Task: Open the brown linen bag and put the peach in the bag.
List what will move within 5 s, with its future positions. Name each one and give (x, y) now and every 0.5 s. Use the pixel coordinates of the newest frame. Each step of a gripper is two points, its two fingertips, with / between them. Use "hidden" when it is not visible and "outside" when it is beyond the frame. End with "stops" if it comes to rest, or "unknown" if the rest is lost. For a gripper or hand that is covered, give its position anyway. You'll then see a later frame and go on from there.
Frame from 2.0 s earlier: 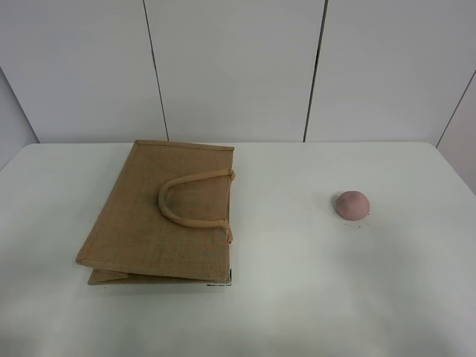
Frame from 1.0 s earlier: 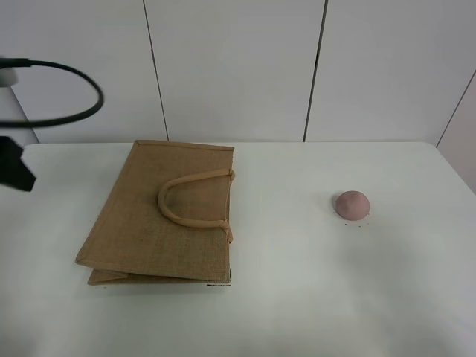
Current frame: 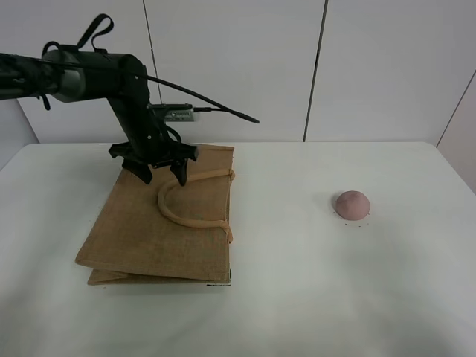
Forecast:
brown linen bag: (168, 215) (169, 215) (169, 216) (170, 217) (170, 216) (170, 212) (172, 205) (175, 197) stops
left gripper: (148, 183)/(183, 185) (154, 199)/(187, 202) (154, 205)/(182, 207) (153, 211)/(176, 212) (157, 197)/(167, 199) (145, 109)/(156, 112) (138, 82)/(150, 85) (132, 57)/(144, 60) stops
right gripper: outside outside outside outside outside outside outside outside (367, 195)/(420, 190) (327, 193)/(370, 190) (332, 206)/(373, 204)

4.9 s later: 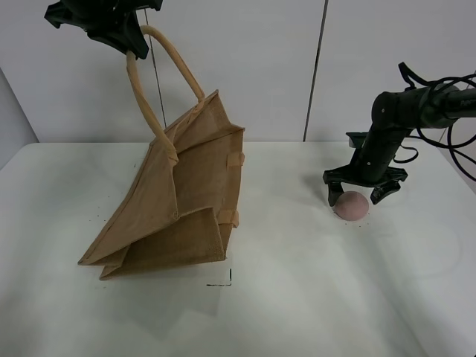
pink peach: (351, 205) (354, 206) (316, 144) (220, 133) (194, 168) (179, 187) (178, 192) stops
left gripper: (132, 57)/(144, 59) (132, 57)/(144, 59) (132, 55)/(144, 57) (127, 49)/(140, 52) stops
right gripper: (331, 205)/(374, 204) (340, 211)/(369, 205) (309, 147)/(332, 138) (213, 134)/(235, 125) (182, 170)/(205, 168) (179, 181)/(201, 174) (239, 163)/(274, 153) (327, 146)/(371, 143) (372, 161)/(422, 159) (424, 244)/(469, 243) outside

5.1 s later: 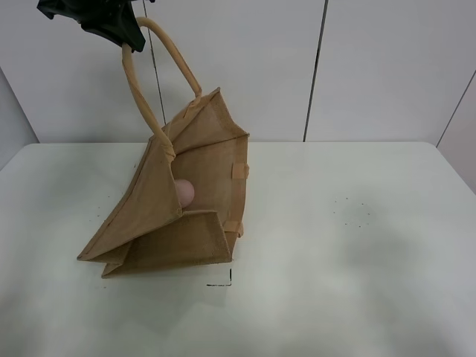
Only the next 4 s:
brown linen bag: (180, 197) (180, 198) (184, 211) stops
left gripper: (127, 48)/(140, 51) (129, 52)/(141, 55) (162, 131)/(173, 133) (168, 175)/(192, 175) (128, 166)/(158, 170) (81, 163)/(114, 163) (35, 196)/(61, 195) (0, 274)/(1, 271) outside

